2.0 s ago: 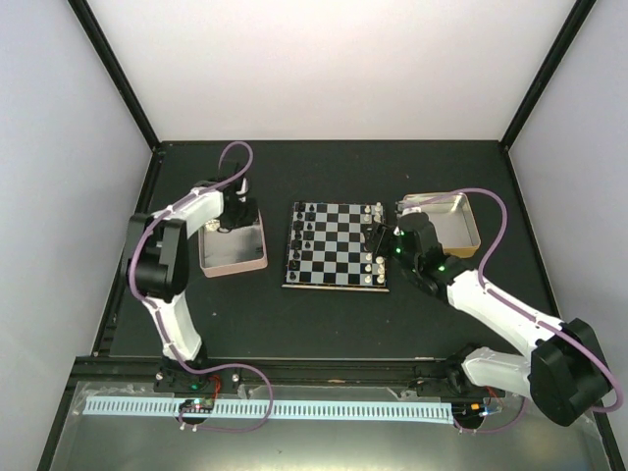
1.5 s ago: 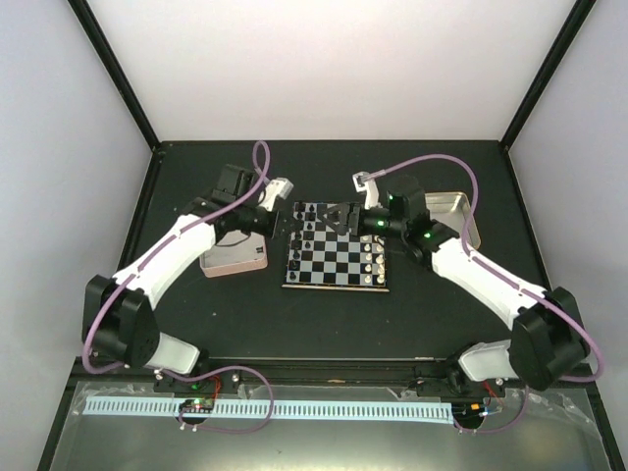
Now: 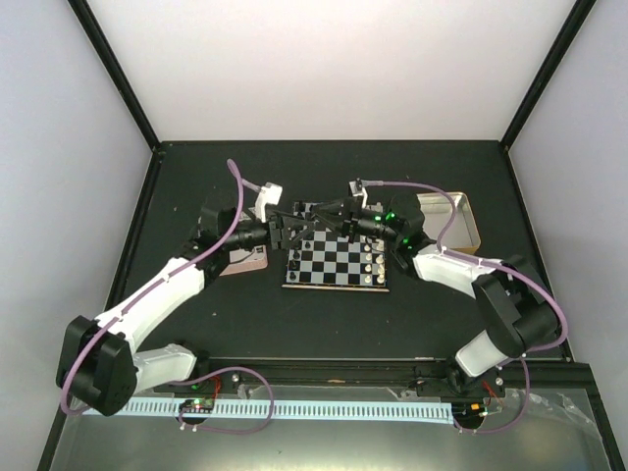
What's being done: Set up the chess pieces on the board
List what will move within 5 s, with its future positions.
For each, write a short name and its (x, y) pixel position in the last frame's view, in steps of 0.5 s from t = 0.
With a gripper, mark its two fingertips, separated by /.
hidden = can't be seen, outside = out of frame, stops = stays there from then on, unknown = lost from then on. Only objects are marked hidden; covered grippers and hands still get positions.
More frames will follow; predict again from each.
black pawn: (313, 227) (314, 213) (315, 208) (315, 211) (319, 229) hidden hidden hidden hidden (307, 255) (307, 255)
left gripper: (313, 224)/(313, 230) (313, 211)/(314, 216) (314, 206)/(316, 210) (314, 209)/(316, 213) (320, 228)/(318, 233) (311, 254)/(307, 257) (310, 254)/(306, 257) (310, 254)/(305, 257) (311, 253)/(305, 257) (311, 246)/(303, 249) (268, 228)/(264, 234)
right gripper: (314, 215)/(314, 207) (315, 207)/(315, 200) (316, 204)/(316, 198) (321, 210)/(322, 199) (362, 211)/(361, 198) (386, 220)/(386, 203) stops

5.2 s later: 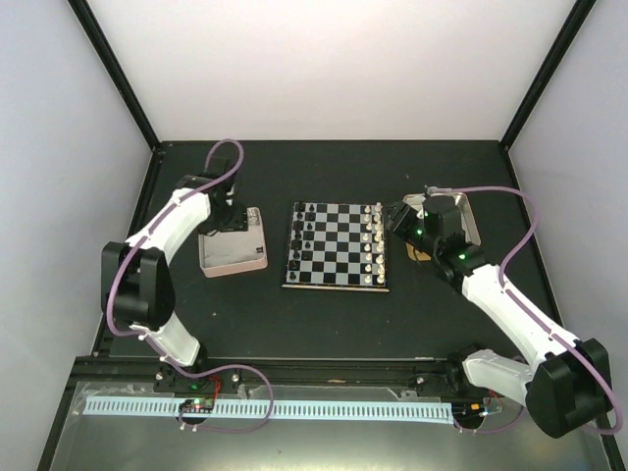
black pawn: (253, 217) (253, 217) hidden (259, 236) (260, 234) (257, 223) (257, 223) hidden hidden hidden hidden
black pawn: (259, 249) (259, 249) (259, 249) (265, 242) (268, 235) (269, 229) stops
left gripper: (246, 222)/(244, 229) (242, 222)/(236, 225) (251, 219)/(244, 219) (238, 221)/(230, 221) (226, 229)/(218, 230) (221, 235)/(212, 237) (240, 225)/(234, 230) (263, 223)/(257, 229) (262, 221)/(256, 224) (261, 220)/(257, 223) (273, 221)/(271, 225)
right gripper: (388, 225)/(389, 207) (389, 219)/(391, 201) (394, 223)/(401, 207) (388, 215)/(395, 199) (385, 207)/(391, 190) (384, 201)/(389, 182) (387, 200)/(392, 180) (389, 204)/(394, 183) (390, 204)/(394, 183) (385, 204)/(390, 182) (363, 206)/(368, 186)

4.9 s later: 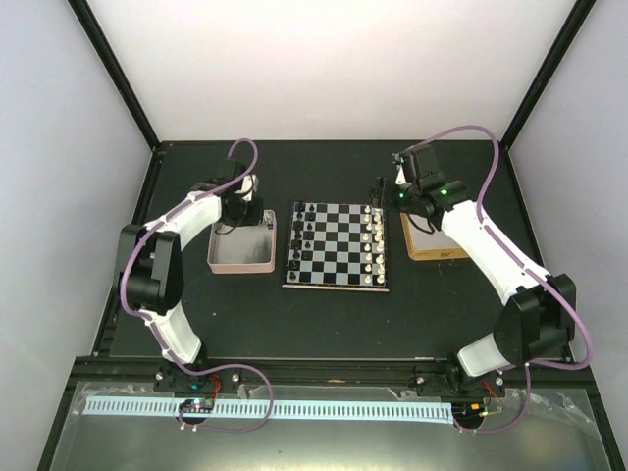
black pawn: hidden (320, 237) (328, 233) (332, 222) (333, 201) (331, 187) (331, 182) (331, 184) (319, 214) hidden hidden
left gripper: (260, 217)/(257, 221) (310, 232)/(308, 237) (329, 231)/(327, 236) (332, 220)/(332, 225) (333, 199)/(333, 204) (331, 185)/(332, 190) (331, 180)/(332, 184) (331, 182)/(332, 186) (320, 212)/(319, 217) (302, 263)/(298, 266) (308, 268)/(304, 270)
right gripper: (373, 202)/(379, 180) (336, 216)/(339, 202) (331, 227)/(331, 216) (329, 219)/(328, 210) (329, 193)/(329, 186) (332, 182)/(332, 175) (333, 178)/(333, 171) (333, 182)/(332, 173) (349, 184)/(343, 169) (373, 198)/(363, 185) (378, 202)/(371, 189)

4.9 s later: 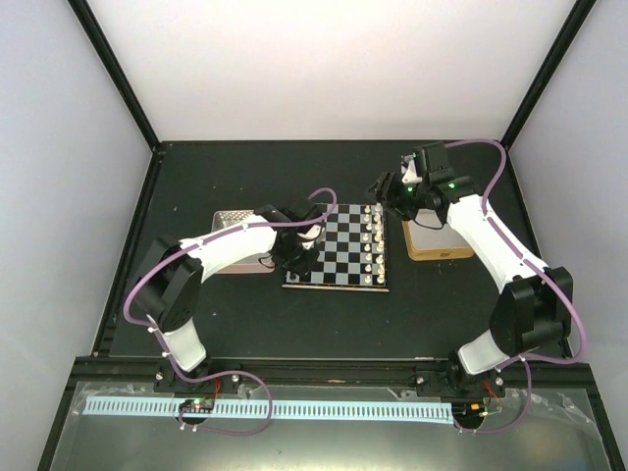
left gripper: (307, 269)/(303, 271) (309, 266)/(305, 268) (309, 266)/(305, 268) (309, 266)/(305, 268) (311, 265)/(304, 268) (311, 265)/(304, 268) (307, 247)/(301, 250) (273, 227)/(265, 235) (262, 219)/(254, 232) (266, 216)/(258, 233) (267, 217)/(258, 233)
right gripper: (377, 203)/(369, 189) (385, 199)/(378, 188) (388, 199)/(382, 187) (389, 199)/(383, 186) (389, 199)/(383, 186) (389, 199)/(383, 186) (389, 199)/(383, 186) (391, 192)/(386, 179) (395, 184)/(391, 172) (400, 177)/(397, 166) (402, 177)/(399, 165)

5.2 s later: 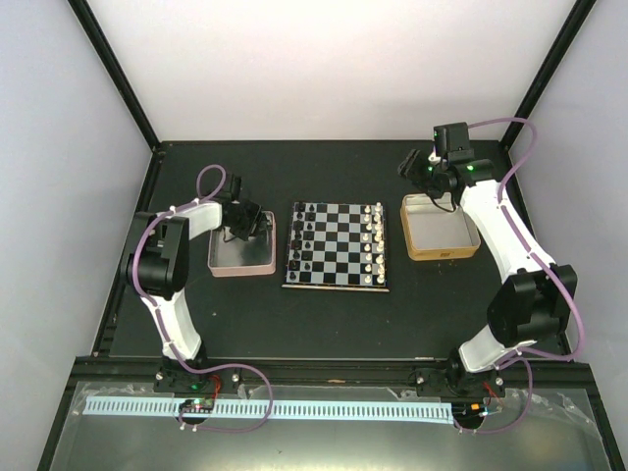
black pawn: (269, 228) (268, 229) (267, 229) hidden hidden (265, 224) (280, 225) (311, 235) (313, 237) (314, 238) (318, 239)
left gripper: (267, 218)/(258, 234) (266, 219)/(256, 235) (269, 220)/(260, 235) (271, 222)/(263, 235) (270, 226)/(265, 232) (266, 222)/(264, 226) (281, 223)/(279, 228) (312, 233)/(311, 238) (314, 235)/(313, 240) (315, 236)/(314, 241) (319, 237)/(318, 242)
right gripper: (402, 177)/(399, 165) (401, 178)/(398, 167) (401, 181)/(398, 170) (405, 181)/(402, 170) (405, 181)/(403, 170) (385, 194)/(383, 182) (343, 234)/(342, 221) (314, 258)/(315, 248) (312, 249)/(313, 241) stops

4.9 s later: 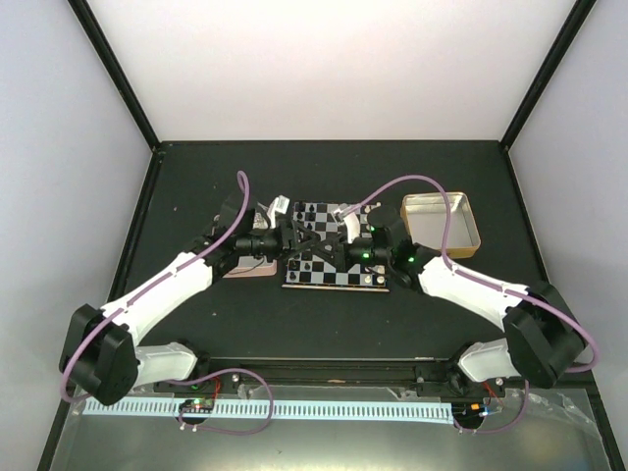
black pawn: (318, 238) (320, 245) (322, 251) (321, 253) (298, 260) hidden hidden hidden hidden hidden (306, 277)
left gripper: (319, 236)/(318, 241) (321, 243)/(320, 248) (323, 249)/(322, 254) (322, 251)/(321, 255) (300, 259)/(298, 264) (305, 277)/(301, 280) (308, 277)/(304, 279) (308, 277)/(304, 279) (309, 277)/(301, 280) (276, 251)/(271, 257) (241, 225)/(239, 233)
right gripper: (311, 249)/(312, 242) (317, 257)/(318, 248) (319, 263)/(319, 254) (318, 269)/(319, 255) (347, 259)/(344, 246) (372, 260)/(372, 240) (374, 263)/(375, 242) (374, 264)/(376, 243) (374, 264)/(376, 243) (397, 257)/(399, 234) (422, 250)/(424, 223)

